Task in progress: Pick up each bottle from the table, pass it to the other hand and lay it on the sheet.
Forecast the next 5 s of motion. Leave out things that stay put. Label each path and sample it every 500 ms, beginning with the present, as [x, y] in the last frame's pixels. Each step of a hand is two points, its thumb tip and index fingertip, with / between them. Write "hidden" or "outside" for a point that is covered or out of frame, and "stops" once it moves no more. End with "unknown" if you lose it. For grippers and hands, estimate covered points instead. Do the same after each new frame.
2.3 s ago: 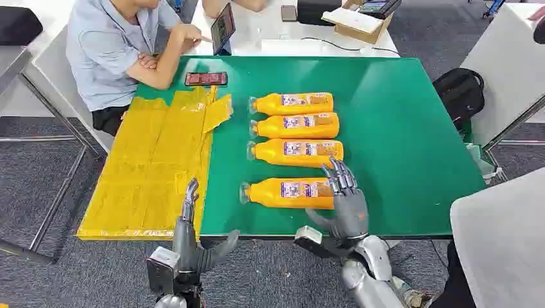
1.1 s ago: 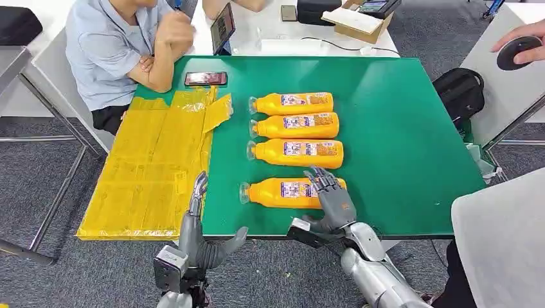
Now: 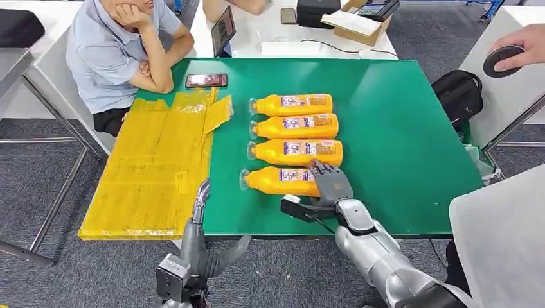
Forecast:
orange detergent bottle: [292, 181] [291, 181] [277, 190] [273, 190] [257, 197] [220, 221] [223, 211] [221, 213] [216, 210] [201, 207] [165, 197]
white and black VR controller: [506, 61] [516, 60] [533, 45] [543, 36] hidden hidden [542, 115] hidden hidden hidden [512, 125]
left robot hand: [249, 237]/[208, 180] [246, 238]/[206, 181] [222, 227]/[179, 183] [219, 229]/[181, 190] [234, 242]/[206, 193] [238, 242]/[219, 188] [239, 237]/[221, 184] [244, 227]/[223, 179] [237, 219]/[215, 182] [223, 212]/[196, 187] [188, 205]/[148, 188]
right robot hand: [305, 199]/[310, 163] [305, 197]/[310, 167] [294, 213]/[298, 178] [288, 220]/[296, 183] [270, 227]/[281, 189] [241, 254]/[244, 208] [244, 245]/[249, 200] [243, 247]/[245, 203] [248, 255]/[241, 202] [252, 264]/[241, 203] [251, 274]/[259, 207]
human hand with red bracelet: [495, 68]/[488, 53] [509, 63]/[491, 65] [531, 37]/[517, 34] [543, 21]/[533, 15] outside [542, 78]/[528, 90] [542, 88]/[524, 102] [544, 115]/[534, 126] [544, 162]/[531, 174] [542, 183]/[521, 194] [523, 114]/[481, 119]

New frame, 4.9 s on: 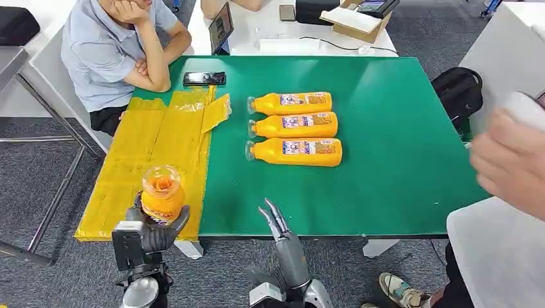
orange detergent bottle: [163, 199] [173, 191] [181, 184] [182, 187] [184, 184] [186, 182] [185, 182] [169, 164] [151, 132] [155, 118] [160, 105]
orange detergent bottle: [296, 152] [296, 152] [296, 152] [296, 152] [296, 152] [300, 162] [304, 178] [304, 187] [303, 185] [302, 181] [301, 176]
white and black VR controller: [526, 123] [457, 131] [403, 141] [417, 146] [470, 111] hidden hidden [527, 38] [497, 46] [478, 62] [460, 79]
left robot hand: [187, 207]/[143, 191] [191, 198]/[167, 176] [195, 191]/[187, 162] [200, 194]/[193, 157] [213, 195]/[200, 155] [208, 195]/[173, 153] [192, 198]/[135, 158] [194, 212]/[136, 167] [204, 212]/[151, 163] [213, 209]/[164, 157] [222, 205]/[177, 151]
right robot hand: [250, 274]/[260, 208] [253, 272]/[257, 207] [254, 270]/[255, 206] [255, 265]/[255, 206] [262, 262]/[263, 203] [264, 271]/[268, 205] [280, 256]/[290, 199] [316, 228]/[327, 181] [330, 214]/[336, 171] [326, 204]/[332, 167] [323, 195]/[327, 163]
seated person's left-side hand: [135, 9]/[124, 2] [133, 11]/[123, 4] [132, 13]/[123, 5] [141, 17]/[132, 9] [202, 55]/[199, 56] [257, 140]/[262, 154] [262, 167]/[265, 182] [235, 149]/[235, 166] [195, 126]/[201, 137] [198, 125]/[203, 134] [200, 125]/[205, 131]
seated person's right-side hand: [146, 60]/[138, 62] [146, 61]/[137, 64] [145, 63]/[136, 66] [146, 63]/[137, 66] [150, 63]/[143, 68] [154, 66]/[151, 74] [156, 67]/[156, 78] [151, 69]/[155, 82] [147, 71]/[152, 84] [147, 72]/[150, 85] [147, 74]/[148, 85]
human hand with red bracelet: [538, 115]/[494, 119] [462, 112]/[428, 117] [402, 113]/[376, 119] [418, 120]/[387, 128] [487, 84]/[435, 96] outside outside [524, 41]/[510, 26] [486, 53]/[471, 38] [468, 70]/[456, 55] [449, 87]/[440, 72]

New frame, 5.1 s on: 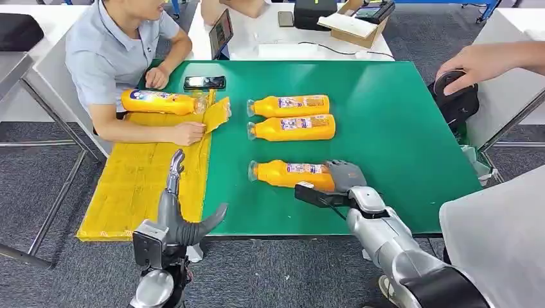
orange detergent bottle: [301, 175] [290, 174] [283, 176] [244, 197] [223, 216] [222, 219] [221, 213] [203, 198] [185, 183] [174, 178] [181, 177]
orange detergent bottle: [295, 126] [295, 126] [295, 126] [295, 126] [295, 126] [295, 126] [295, 126] [295, 126] [295, 126] [295, 126] [300, 138]
white and black VR controller: [455, 83] [493, 61] [536, 41] hidden hidden hidden hidden hidden [435, 142] [473, 105] hidden
left robot hand: [225, 204]/[181, 150] [229, 218]/[188, 166] [227, 236]/[190, 186] [239, 246]/[211, 192] [242, 243]/[216, 182] [245, 239]/[226, 186] [241, 230]/[229, 189] [220, 211]/[207, 176] [200, 192]/[187, 164] [190, 186]/[184, 157] [174, 174]/[146, 151]
right robot hand: [322, 192]/[326, 162] [309, 202]/[316, 169] [289, 215]/[305, 180] [256, 234]/[264, 190] [244, 249]/[244, 204] [238, 257]/[240, 203] [236, 262]/[240, 201] [238, 267]/[233, 210] [240, 272]/[226, 219] [233, 274]/[218, 220] [238, 275]/[226, 216]
seated person's left-side hand: [201, 125]/[205, 130] [201, 124]/[205, 129] [200, 122]/[204, 128] [200, 122]/[204, 127] [200, 122]/[204, 127] [200, 122]/[204, 127] [199, 121]/[203, 127] [198, 121]/[202, 126] [197, 120]/[201, 126] [199, 118]/[203, 124] [237, 138]/[238, 150]
human hand with red bracelet: [445, 91]/[436, 77] [492, 51]/[472, 51] [543, 29]/[514, 36] [543, 108]/[528, 120] [542, 127]/[525, 141] [543, 135]/[531, 147] [531, 135]/[522, 145] [481, 122]/[458, 132] [438, 109]/[401, 118] [490, 80]/[436, 94] outside
background person's hand: outside outside outside outside outside outside [243, 9]/[253, 14] [241, 20]/[252, 26] [239, 29]/[251, 37] stops

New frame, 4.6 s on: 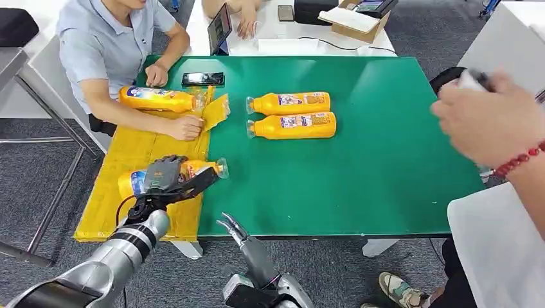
orange detergent bottle: [172, 178] [183, 177] [189, 177] [181, 166] [159, 138] [154, 124] [153, 123] stops
orange detergent bottle: [295, 126] [300, 140] [305, 163] [307, 186] [307, 185] [305, 181] [303, 180] [296, 172] [265, 180] [230, 203] [228, 209]
white and black VR controller: [479, 100] hidden hidden [520, 34] [486, 46] [471, 66] [482, 57] [532, 28] hidden hidden hidden
left robot hand: [189, 185]/[184, 157] [171, 172]/[140, 151] [153, 175]/[98, 157] [147, 193]/[82, 169] [162, 193]/[98, 164] [171, 190]/[112, 158] [175, 188]/[118, 154] [214, 224]/[177, 180] [235, 240]/[205, 187] [239, 237]/[199, 192] [246, 241]/[203, 196]
right robot hand: [232, 274]/[217, 220] [239, 276]/[228, 215] [264, 255]/[266, 198] [303, 218]/[318, 173] [320, 206]/[333, 161] [325, 199]/[332, 161] [324, 197]/[330, 163] [308, 205]/[321, 170] [274, 218]/[293, 180] [244, 243]/[255, 200] [244, 251]/[253, 208]
seated person's left-side hand: [199, 118]/[204, 124] [243, 141]/[243, 154] [269, 162]/[265, 180] [249, 161]/[243, 180] [198, 128]/[195, 149] [185, 108]/[190, 131] [175, 148]/[178, 158] [173, 158]/[175, 165] stops
human hand with red bracelet: [497, 77]/[441, 90] outside outside [518, 42]/[502, 25] [477, 54]/[465, 42] [462, 75]/[452, 61] [476, 56]/[469, 43] [531, 20]/[524, 16] outside [544, 106]/[534, 117] [544, 111]/[536, 121]

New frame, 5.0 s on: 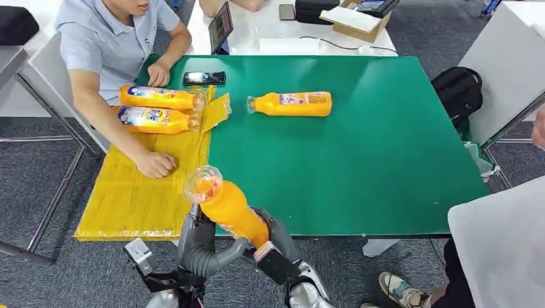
orange detergent bottle: [228, 209] [220, 216] [214, 211] [205, 207] [183, 196] [191, 184] [189, 181] [191, 180] [199, 182] [199, 182] [185, 172]
orange detergent bottle: [291, 104] [291, 104] [291, 104] [291, 104] [291, 104] [291, 104] [291, 104] [294, 105] [299, 108] [309, 165] [312, 192]
white and black VR controller: hidden hidden hidden hidden [532, 166] [445, 157] [459, 141] [467, 132] hidden hidden hidden
left robot hand: [246, 241]/[203, 196] [248, 239]/[220, 182] [242, 231]/[224, 182] [225, 219]/[203, 188] [204, 205]/[163, 189] [199, 196]/[186, 165] [199, 191]/[191, 162] [205, 188]/[196, 158] [219, 185]/[199, 152] [178, 186]/[140, 161] [167, 193]/[119, 167]
right robot hand: [244, 251]/[253, 208] [243, 255]/[247, 210] [237, 257]/[240, 207] [230, 266]/[235, 208] [232, 267]/[229, 215] [233, 263]/[225, 214] [225, 261]/[216, 214] [220, 260]/[212, 215] [221, 262]/[213, 219] [244, 253]/[247, 203] [272, 238]/[280, 188]
seated person's left-side hand: [172, 157]/[175, 163] [172, 157]/[175, 163] [172, 157]/[175, 163] [169, 156]/[171, 164] [181, 115]/[182, 124] [216, 88]/[222, 97] [242, 95]/[244, 107] [261, 102]/[259, 117] [269, 111]/[267, 127] [272, 156]/[269, 172] [253, 167]/[252, 183]
human hand with red bracelet: [544, 111]/[536, 121] outside outside [544, 140]/[536, 153] [542, 132]/[506, 160] [447, 123]/[412, 130] [469, 112]/[425, 124] [483, 105]/[433, 120] outside outside outside

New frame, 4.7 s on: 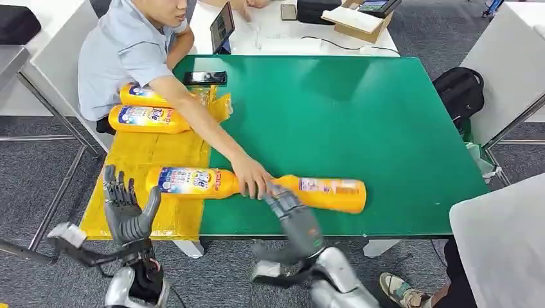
orange detergent bottle: [198, 182] [177, 166] [156, 149] [144, 140] stops
orange detergent bottle: [313, 193] [311, 191] [308, 189] [306, 185] [296, 182] [283, 182] [270, 182] [237, 206] [225, 220] [223, 222] [216, 223]
white and black VR controller: hidden hidden hidden [480, 65] [502, 54] [533, 32] hidden [542, 126] hidden hidden hidden
left robot hand: [157, 187]/[110, 166] [173, 197]/[125, 168] [190, 207]/[139, 170] [203, 212]/[152, 170] [207, 215]/[160, 171] [217, 231]/[178, 183] [232, 245]/[202, 192] [238, 245]/[208, 187] [242, 244]/[216, 182] [244, 242]/[226, 189] [244, 240]/[235, 201]
right robot hand: [255, 248]/[263, 195] [284, 232]/[291, 183] [313, 216]/[319, 171] [330, 204]/[335, 164] [322, 202]/[326, 169] [304, 211]/[312, 176] [284, 220]/[299, 182] [257, 240]/[269, 197] [246, 254]/[254, 209] [244, 259]/[250, 212] [239, 261]/[244, 213]
seated person's left-side hand: [272, 178]/[270, 194] [239, 160]/[239, 176] [206, 142]/[209, 157] [166, 99]/[171, 111] [144, 58]/[149, 66] [157, 69]/[162, 77] [160, 73]/[164, 80] stops
seated person's right-side hand: outside outside outside [149, 66]/[150, 75] [142, 60]/[139, 68] [143, 58]/[139, 66] [146, 57]/[143, 66] stops
human hand with red bracelet: outside outside outside [472, 72]/[460, 60] [502, 50]/[481, 46] [543, 28]/[524, 34] [544, 69]/[537, 83] [544, 94]/[532, 110] [544, 112]/[531, 128] outside outside

